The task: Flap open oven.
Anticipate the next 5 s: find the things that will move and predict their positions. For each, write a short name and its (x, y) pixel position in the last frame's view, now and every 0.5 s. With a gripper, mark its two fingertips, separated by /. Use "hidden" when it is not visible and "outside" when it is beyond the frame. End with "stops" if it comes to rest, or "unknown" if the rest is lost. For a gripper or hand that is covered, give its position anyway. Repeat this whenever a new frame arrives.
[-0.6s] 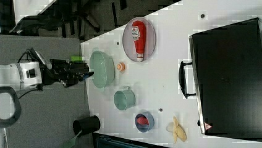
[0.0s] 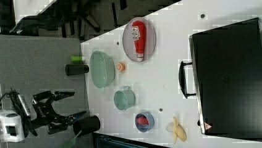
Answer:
oven door with black handle: (192, 80) (192, 80) (192, 80) (192, 80) (192, 80) (192, 80) (192, 80) (192, 80) (190, 80) (186, 79) (185, 78)
black two-finger gripper: (86, 112)/(75, 93) (97, 105)/(89, 93) (108, 98)/(103, 92) (126, 93)/(123, 90) (153, 89)/(151, 87) (181, 85)/(178, 83) (188, 83)/(186, 82) (192, 82)/(190, 81) (190, 80)/(188, 80) (182, 78)/(180, 78) (179, 79)/(178, 79)

